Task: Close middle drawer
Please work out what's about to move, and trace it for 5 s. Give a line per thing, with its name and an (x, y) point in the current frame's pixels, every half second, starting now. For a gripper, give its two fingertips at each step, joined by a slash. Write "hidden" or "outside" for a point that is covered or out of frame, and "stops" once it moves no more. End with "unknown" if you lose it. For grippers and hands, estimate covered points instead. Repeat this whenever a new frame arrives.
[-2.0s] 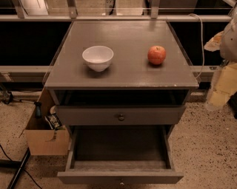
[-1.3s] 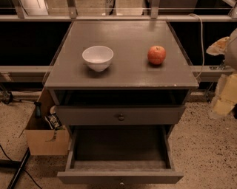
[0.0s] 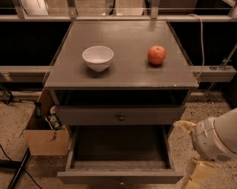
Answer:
robot gripper: (174, 124)/(185, 188) (171, 128)/(180, 188) (168, 133)/(175, 188) (166, 150)/(173, 188) (166, 164)/(171, 188) (164, 174)/(167, 188) (161, 184)/(162, 188) (158, 186)/(159, 188) (151, 186)/(152, 188) (146, 185)/(147, 188) (142, 187)/(143, 188)

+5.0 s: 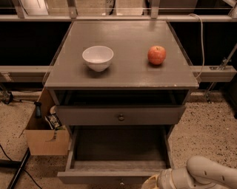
gray wooden drawer: (121, 157) (121, 157) (121, 157) (121, 153) (121, 143) (121, 136) stops
robot gripper: (142, 187)/(143, 188) (142, 187)/(143, 188) (142, 187)/(143, 188) (145, 175)/(143, 188) (150, 160)/(143, 185) (152, 150)/(143, 180) (150, 152)/(142, 178) (145, 157)/(141, 167) (142, 158)/(141, 161) (142, 156)/(140, 160) (142, 152)/(137, 165)

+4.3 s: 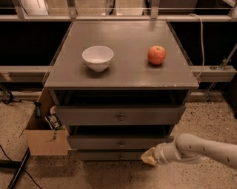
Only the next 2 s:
robot gripper: (141, 157)/(141, 159) (142, 153)/(138, 164) (142, 149)/(135, 168) (141, 145)/(132, 171) (140, 139)/(131, 168)

